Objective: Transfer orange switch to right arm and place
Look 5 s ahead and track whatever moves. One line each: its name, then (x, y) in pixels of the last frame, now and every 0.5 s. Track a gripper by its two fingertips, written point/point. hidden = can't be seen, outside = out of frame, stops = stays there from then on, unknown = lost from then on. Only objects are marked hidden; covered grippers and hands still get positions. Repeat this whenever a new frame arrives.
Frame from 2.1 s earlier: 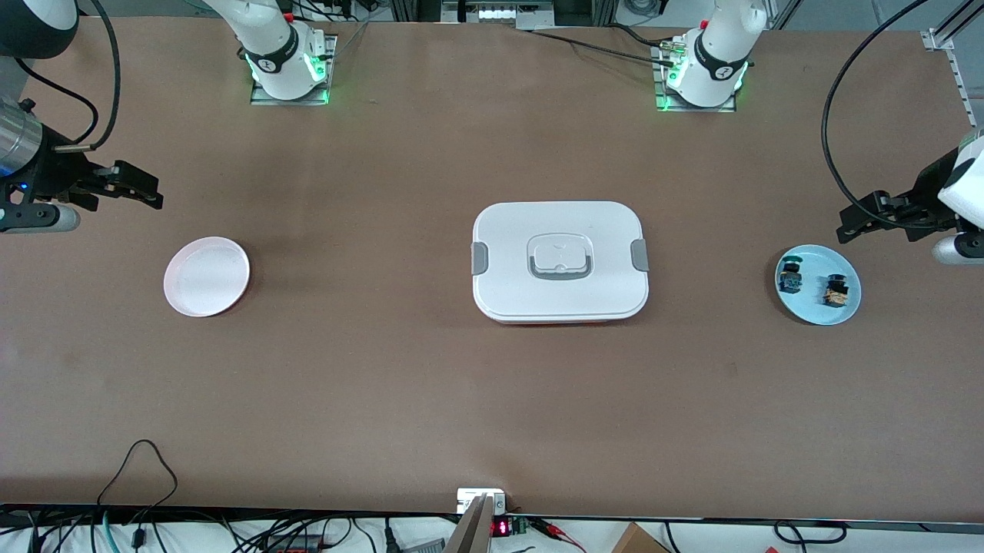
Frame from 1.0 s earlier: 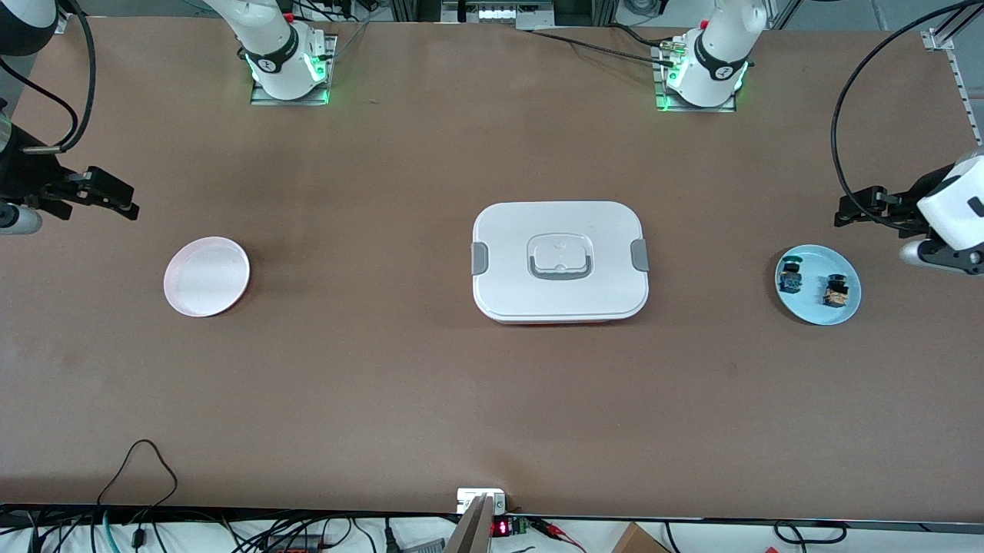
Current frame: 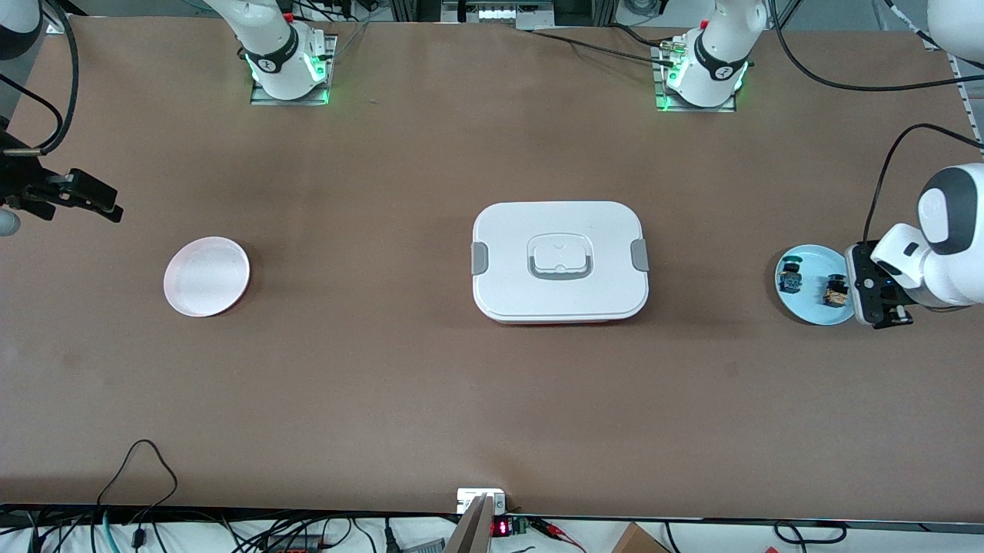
robot's left gripper: (850, 263)/(859, 310) (861, 276)/(857, 318) (852, 274)/(851, 312) (842, 278)/(842, 315) (842, 279)/(843, 316) (837, 282)/(836, 319) (845, 275)/(848, 313) (842, 274)/(843, 313) (836, 270)/(838, 308) (834, 273)/(835, 311) (837, 284)/(837, 312)

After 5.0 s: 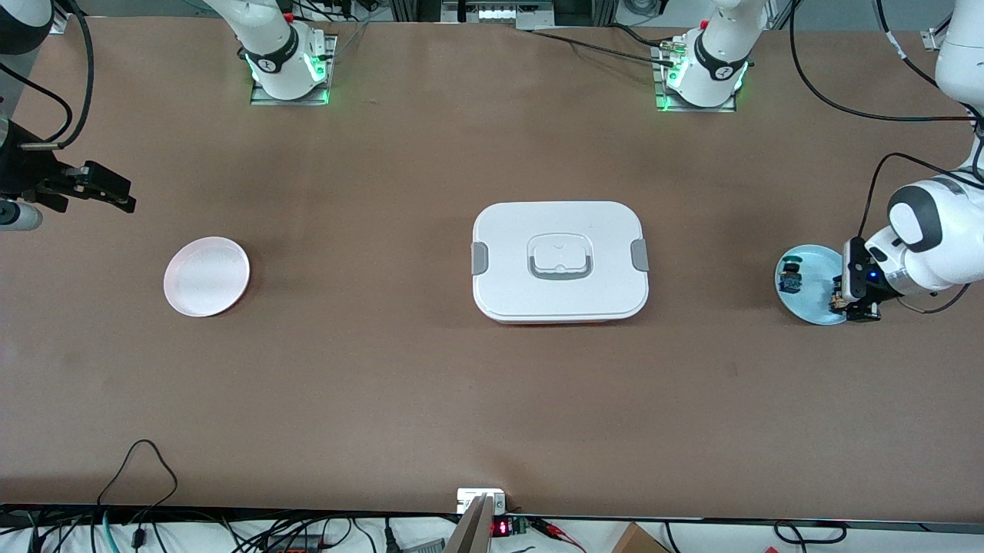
orange switch: (839, 293) (851, 300) (804, 265) (742, 221) (689, 154) (619, 115) (578, 114) (558, 112) (547, 112) stops
robot's left gripper: (836, 283)/(836, 312) (848, 291)/(848, 321) (811, 261)/(805, 293) (732, 204)/(715, 237) (698, 126)/(681, 167) (626, 89)/(612, 132) (586, 86)/(574, 130) (564, 86)/(554, 130) (554, 86)/(544, 130) stops
robot's right gripper: (68, 206)/(130, 207) (68, 207)/(130, 207) (68, 207)/(130, 208) (68, 207)/(130, 208) (84, 206)/(142, 206) (146, 191)/(190, 184) (211, 188)/(237, 173) (308, 169)/(310, 153) (401, 162)/(405, 145) (468, 155)/(478, 141) (512, 145)/(521, 134)

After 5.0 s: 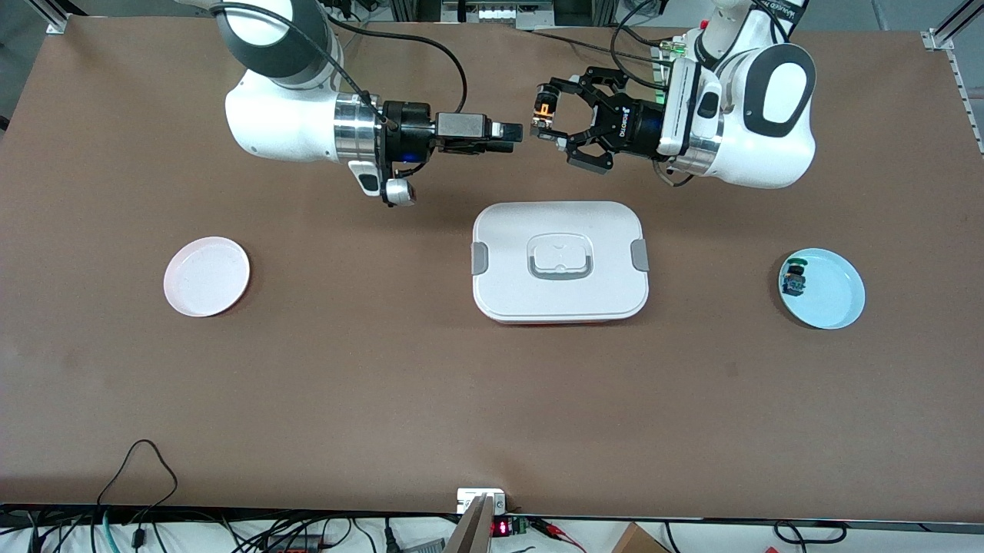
robot's left gripper: (549, 86)/(540, 130) (536, 95)/(529, 138) (536, 96)/(529, 139) (536, 97)/(530, 139) (537, 98)/(530, 140) (537, 98)/(530, 140) (537, 98)/(530, 140) (537, 98)/(530, 140) (537, 98)/(531, 141) (537, 97)/(531, 141) (561, 109)/(557, 167)
robot's right gripper: (513, 144)/(522, 133) (520, 142)/(532, 126) (521, 146)/(529, 128) (523, 146)/(532, 124) (527, 143)/(537, 119) (528, 143)/(538, 119) (530, 143)/(539, 122) (533, 141)/(540, 121) (543, 135)/(548, 122) stops

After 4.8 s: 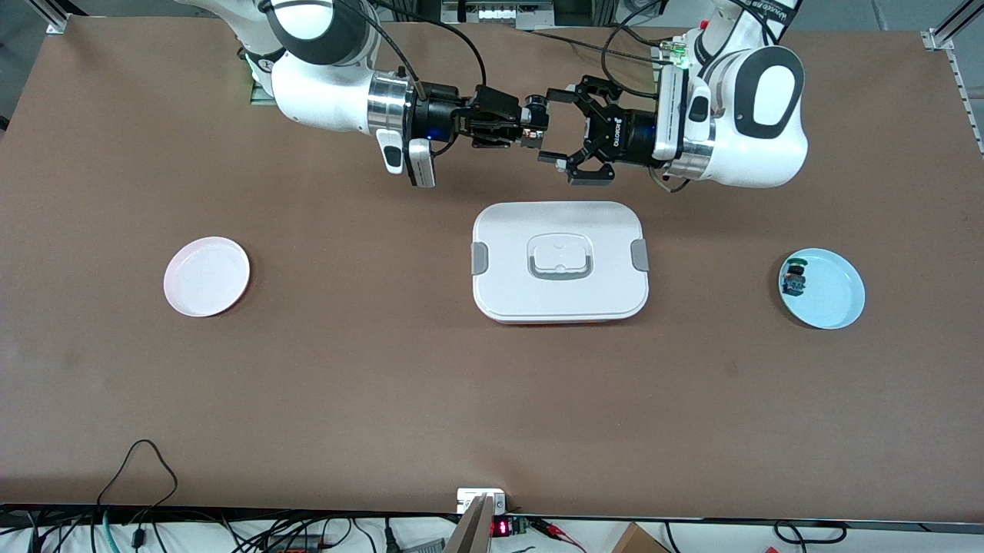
orange switch: (534, 120) (529, 122) (503, 134) (439, 151) (358, 178) (292, 196) (237, 215) (209, 240) (203, 254) (200, 264) (204, 269)
robot's left gripper: (546, 97)/(539, 154) (624, 134)/(624, 193) (723, 166)/(720, 222) (729, 169)/(727, 225) (793, 197)/(812, 254) (821, 213)/(848, 270) (842, 214)/(888, 265) (843, 206)/(908, 240) (836, 187)/(901, 204) (831, 165)/(896, 175) (833, 179)/(899, 189)
robot's right gripper: (544, 135)/(548, 123) (540, 138)/(545, 126) (513, 150)/(517, 136) (458, 166)/(462, 151) (361, 189)/(367, 176) (289, 203)/(301, 191) (227, 229)/(241, 215) (204, 253)/(215, 237) (195, 267)/(202, 250) (195, 274)/(201, 257) (202, 282)/(207, 265)

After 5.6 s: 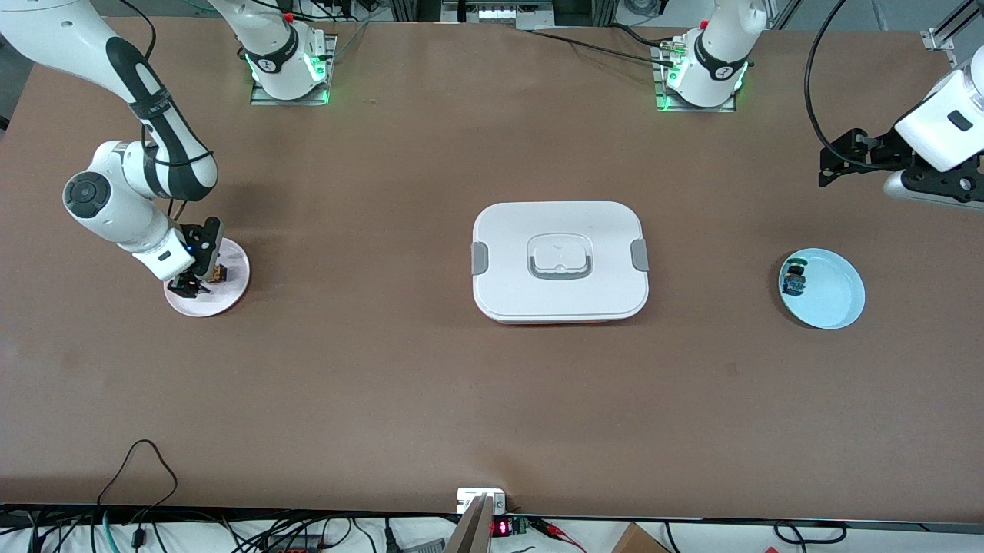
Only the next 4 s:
robot's left gripper: (822, 182)/(886, 192) (821, 184)/(885, 194) (820, 184)/(884, 194) (820, 183)/(883, 194) (817, 182)/(880, 193) (814, 182)/(877, 194) (811, 183)/(874, 194) (809, 185)/(872, 197) (799, 200)/(862, 214)
robot's right gripper: (203, 291)/(212, 258) (174, 292)/(191, 253) (152, 287)/(181, 246) (171, 239)/(211, 215) (165, 202)/(216, 193) (75, 226)/(134, 225) (83, 205)/(143, 206) (78, 192)/(139, 190) (66, 185)/(128, 186)

